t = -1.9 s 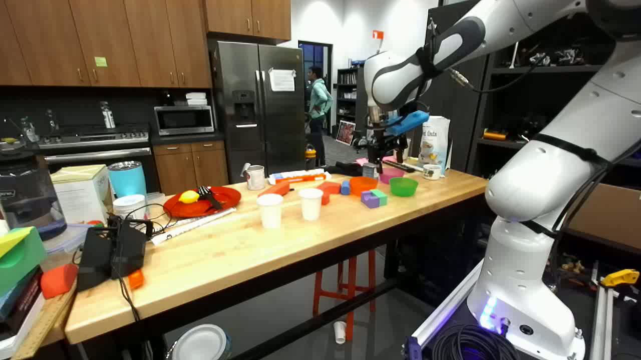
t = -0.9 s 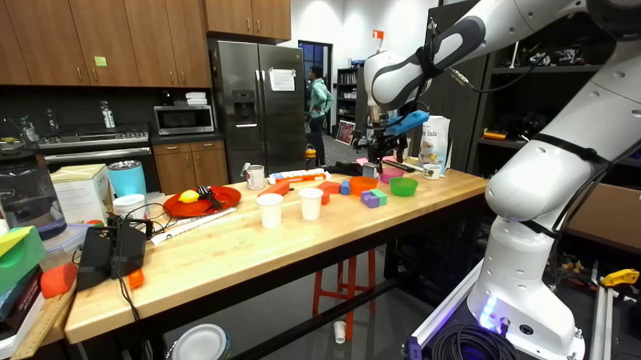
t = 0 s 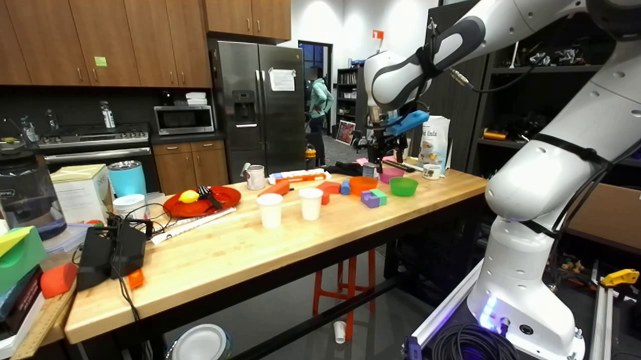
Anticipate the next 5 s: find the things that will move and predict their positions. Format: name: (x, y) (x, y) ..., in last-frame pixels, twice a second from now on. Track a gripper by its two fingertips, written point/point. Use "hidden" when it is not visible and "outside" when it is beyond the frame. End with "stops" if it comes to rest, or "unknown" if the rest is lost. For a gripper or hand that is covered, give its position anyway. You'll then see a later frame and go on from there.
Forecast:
gripper: (399, 164)/(381, 173) (399, 164)/(381, 173) (395, 156)/(376, 165) (370, 123)/(354, 131) (343, 135)/(332, 139) (334, 154)/(323, 156) (327, 165)/(316, 165) (331, 175)/(316, 176) (330, 183)/(315, 184) (330, 192)/(314, 193) (326, 192)/(316, 193)

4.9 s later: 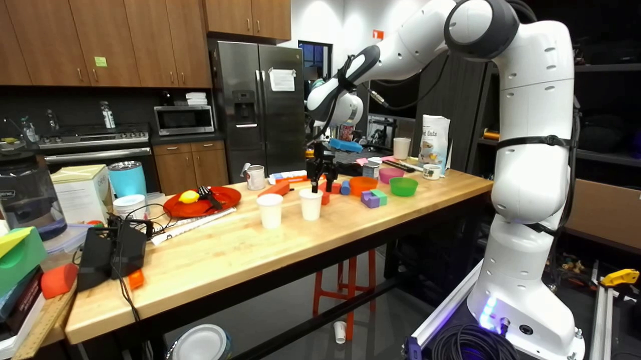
white paper cup: (311, 204) (312, 203) (312, 201) (320, 184) (330, 157) (329, 142) (323, 133) (323, 130) (324, 129) (321, 127) (298, 120)
gripper: (328, 192)/(315, 193) (322, 190)/(318, 190) (319, 188)/(318, 188) (326, 176)/(326, 176) (340, 142)/(340, 142) (338, 130)/(338, 130) (330, 122)/(330, 122) (331, 118)/(330, 118) (333, 119)/(333, 119) (331, 118)/(331, 118) (305, 107)/(305, 107)

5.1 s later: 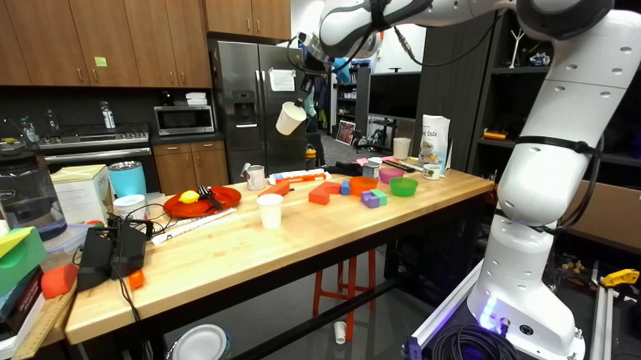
white paper cup: (290, 118) (267, 125) (262, 135) (273, 144) (277, 143) (276, 141) (272, 144) (272, 151) (275, 153) (279, 151) (282, 147)
gripper: (297, 106)/(297, 106) (272, 111)/(272, 111) (266, 122)/(266, 122) (278, 131)/(278, 131) (282, 130)/(282, 130) (281, 127)/(281, 127) (276, 130)/(276, 130) (275, 137)/(275, 137) (278, 140)/(278, 140) (282, 138)/(282, 138) (283, 134)/(283, 134)

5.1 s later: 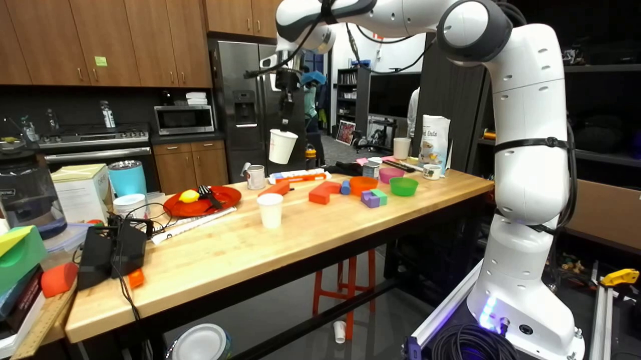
white paper cup: (282, 146) (280, 130) (277, 114) (273, 119) (272, 123) (273, 124) (273, 127) (267, 143) (264, 153) (258, 160) (255, 167)
gripper: (284, 131)/(284, 131) (302, 91)/(302, 91) (281, 94)/(281, 94) (274, 106)/(275, 107) (275, 110)/(275, 111) (276, 110)/(276, 111) (276, 112)/(276, 112) (268, 130)/(268, 130) (267, 140)/(267, 140) (261, 147)/(261, 147) (259, 156)/(259, 156)

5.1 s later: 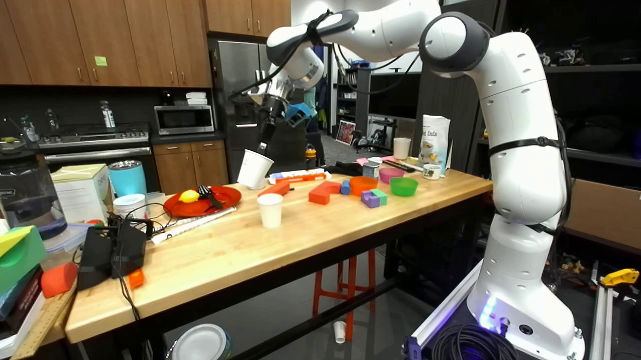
white paper cup: (254, 168) (262, 165) (273, 164) (281, 164) (284, 163) (279, 166) (271, 169) (268, 172) (269, 177) (269, 190) (269, 190)
gripper: (259, 158)/(260, 157) (265, 155)/(265, 155) (278, 151)/(278, 151) (291, 149)/(291, 149) (291, 148)/(290, 148) (281, 151)/(281, 151) (275, 155)/(275, 155) (272, 158)/(272, 158) (272, 160)/(272, 160) (274, 159)/(271, 158) (275, 156)/(269, 153)

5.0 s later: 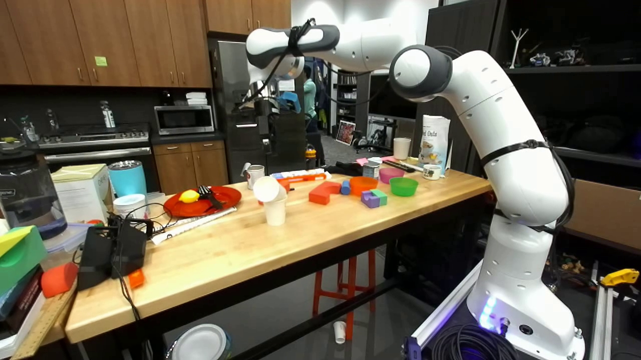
gripper: (275, 156)/(269, 153) (271, 155)/(267, 152) (266, 149)/(262, 146) (261, 147)/(257, 144) (243, 144)/(242, 144) (220, 149)/(226, 159) (199, 173)/(205, 194) (209, 203)/(208, 231) (222, 218)/(215, 249) (221, 230)/(208, 266) (230, 241)/(208, 282)

